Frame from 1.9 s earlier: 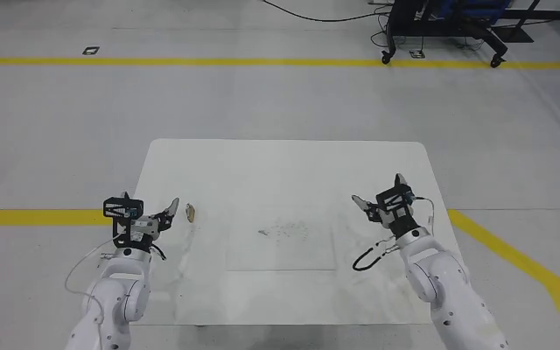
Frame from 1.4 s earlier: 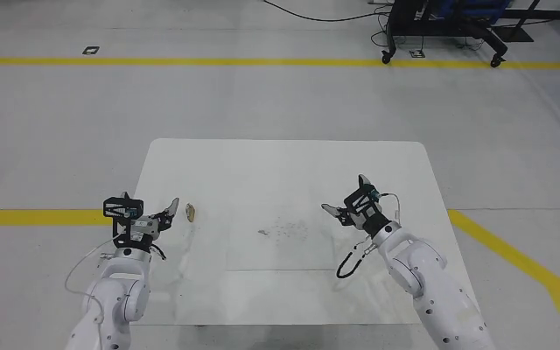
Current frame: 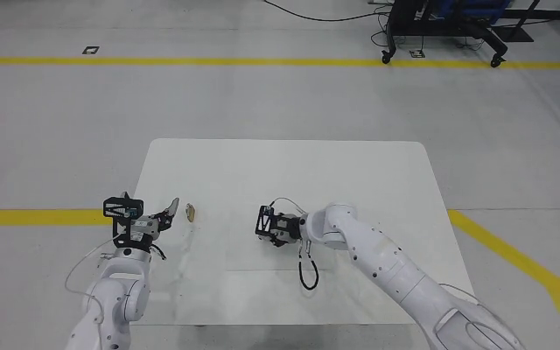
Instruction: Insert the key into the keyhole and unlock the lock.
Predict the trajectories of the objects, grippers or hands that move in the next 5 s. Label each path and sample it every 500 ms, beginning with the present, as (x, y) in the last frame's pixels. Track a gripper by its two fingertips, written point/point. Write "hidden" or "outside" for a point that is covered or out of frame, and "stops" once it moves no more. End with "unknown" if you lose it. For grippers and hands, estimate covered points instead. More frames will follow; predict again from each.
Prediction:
small silver key: hidden hidden (269, 218) (277, 210) (283, 207) (283, 207) (282, 208) (275, 210) (270, 214) stops
robot's left gripper: (126, 194)/(183, 200) (126, 194)/(183, 200) (126, 194)/(183, 200) (126, 194)/(183, 200) (143, 191)/(193, 201) (241, 197)/(236, 218) (237, 194)/(228, 208) (260, 207)/(259, 220) (269, 212)/(268, 221) (270, 218)/(270, 219) (269, 216)/(269, 216)
robot's right gripper: (259, 240)/(263, 221) (258, 224)/(258, 224) (264, 219)/(264, 219) (276, 205)/(276, 205) (284, 202)/(284, 202) (284, 202)/(284, 202) (280, 207)/(280, 207) (275, 203)/(275, 203) (268, 210)/(268, 210) (272, 208)/(272, 208) (273, 207)/(273, 207)

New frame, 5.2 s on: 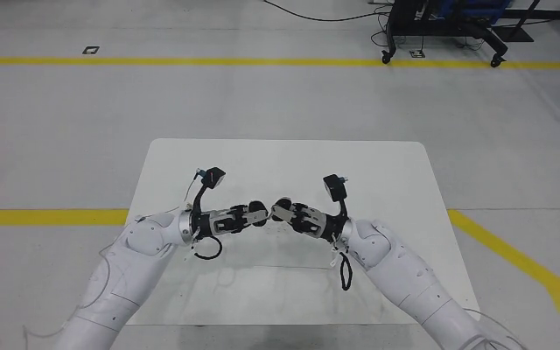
small silver key: (270, 214) (270, 215) (270, 214) (270, 210) (270, 206) (269, 201) (272, 201) (271, 208) (265, 218) stops
robot's left gripper: (268, 212)/(267, 214) (268, 216)/(268, 216) (269, 215)/(268, 220) (268, 211)/(270, 222) (270, 205)/(278, 218) (253, 191)/(263, 201) (243, 188)/(258, 206) (247, 194)/(243, 206) (258, 206)/(258, 216) (264, 214)/(264, 218) (264, 215)/(264, 216)
robot's right gripper: (272, 208)/(272, 207) (271, 209)/(271, 208) (271, 207)/(271, 207) (274, 204)/(274, 204) (271, 202)/(271, 202) (271, 201)/(271, 201) (277, 199)/(277, 199) (271, 213)/(271, 213) (267, 220)/(267, 220) stops

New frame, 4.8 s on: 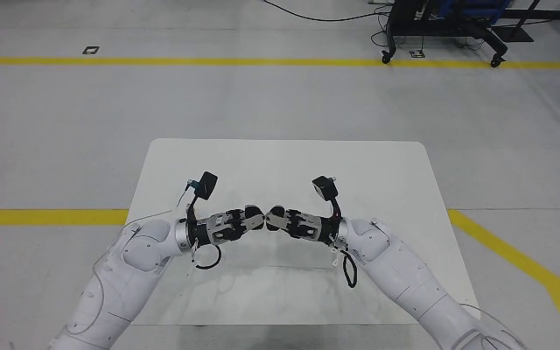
small silver key: (263, 218) (257, 210) (259, 216) (265, 224) (268, 227) (286, 216) (303, 205) (312, 202) stops
robot's left gripper: (265, 218)/(265, 218) (252, 203)/(252, 203) (259, 211)/(259, 211) (266, 222)/(266, 223) (268, 225)/(268, 225) (268, 224)/(268, 224) (257, 207)/(261, 232) (255, 206)/(259, 234) (255, 206)/(259, 234) (255, 206)/(259, 234) (174, 184)/(206, 213)
robot's right gripper: (266, 217)/(266, 217) (269, 225)/(264, 212) (282, 228)/(275, 204) (275, 228)/(272, 220) (271, 231)/(270, 224) (267, 229)/(267, 229) (308, 205)/(308, 205) (315, 201)/(315, 201) stops

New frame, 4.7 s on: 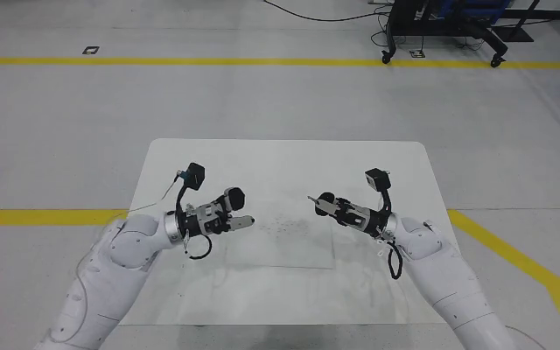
small silver key: (315, 200) (315, 200) (315, 200) (315, 200) (315, 200) (315, 200) (315, 200) (315, 200) (315, 200) (304, 195) (294, 193)
brass padlock: (190, 213) (190, 213) (190, 213) (190, 213) (193, 213) (196, 214) (197, 214) (201, 213) (204, 206) (224, 202) (223, 185)
robot's left gripper: (244, 195)/(252, 223) (158, 205)/(200, 232) (174, 200)/(214, 222) (187, 202)/(206, 212) (195, 206)/(196, 207) (198, 209)/(199, 209) (189, 206)/(205, 215) (196, 211)/(196, 211) (203, 186)/(204, 186) (225, 194)/(225, 194) (230, 176)/(230, 176)
robot's right gripper: (315, 201)/(315, 201) (315, 201)/(315, 201) (315, 201)/(315, 201) (315, 201)/(315, 201) (315, 201)/(315, 201) (315, 201)/(315, 201) (315, 201)/(315, 201) (315, 201)/(315, 201) (315, 201)/(315, 201) (305, 197)/(305, 197) (295, 195)/(295, 195)

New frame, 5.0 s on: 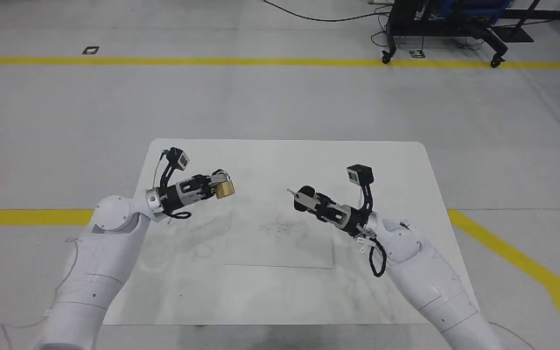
small silver key: (294, 193) (281, 204) (275, 203) (278, 196) (281, 204) (276, 220) (274, 216) (275, 210) stops
brass padlock: (223, 185) (249, 184) (257, 191) (262, 195) (264, 201) (268, 203) stops
robot's left gripper: (230, 176)/(230, 176) (256, 177)/(256, 176) (262, 174)/(262, 174) (270, 189)/(271, 189) (272, 195)/(272, 195) (274, 200)/(274, 200) stops
robot's right gripper: (295, 195)/(295, 195) (282, 205)/(282, 205) (285, 200)/(285, 200) (284, 192)/(285, 192) (273, 200)/(274, 200) (277, 225)/(277, 224) (276, 214)/(276, 213) (276, 211)/(276, 211) (278, 210)/(278, 210) stops

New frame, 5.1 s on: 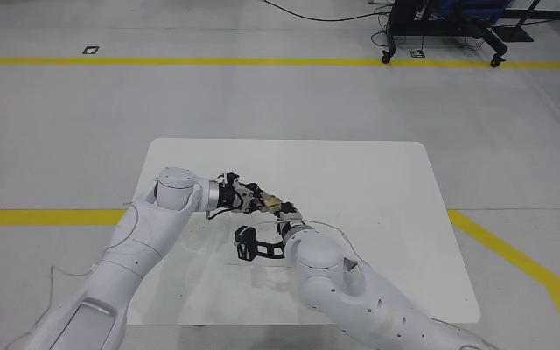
small silver key: (275, 207) (274, 209) hidden hidden (274, 204) (274, 201) (275, 204) (276, 203) (276, 202) (274, 199) (269, 190)
brass padlock: (270, 201) (271, 204) (270, 203) (267, 201) (265, 199) (270, 195) (270, 197) (270, 195) (270, 194) (268, 191) (264, 182)
robot's left gripper: (276, 199)/(276, 199) (278, 202)/(278, 202) (277, 201)/(277, 201) (275, 198)/(275, 198) (274, 194)/(274, 194) (275, 192)/(275, 192) (277, 194)/(277, 193) (277, 194)/(277, 193) (276, 188)/(276, 188) (278, 193)/(278, 192) (265, 168)/(265, 167)
robot's right gripper: (279, 207)/(279, 207) (277, 208)/(277, 207) (276, 218)/(275, 198) (262, 250)/(275, 187) (262, 251)/(276, 187) (259, 262)/(264, 209) (264, 220)/(264, 220) (266, 214)/(266, 214) (272, 210)/(272, 209) (272, 204)/(272, 203) (272, 222)/(276, 193)

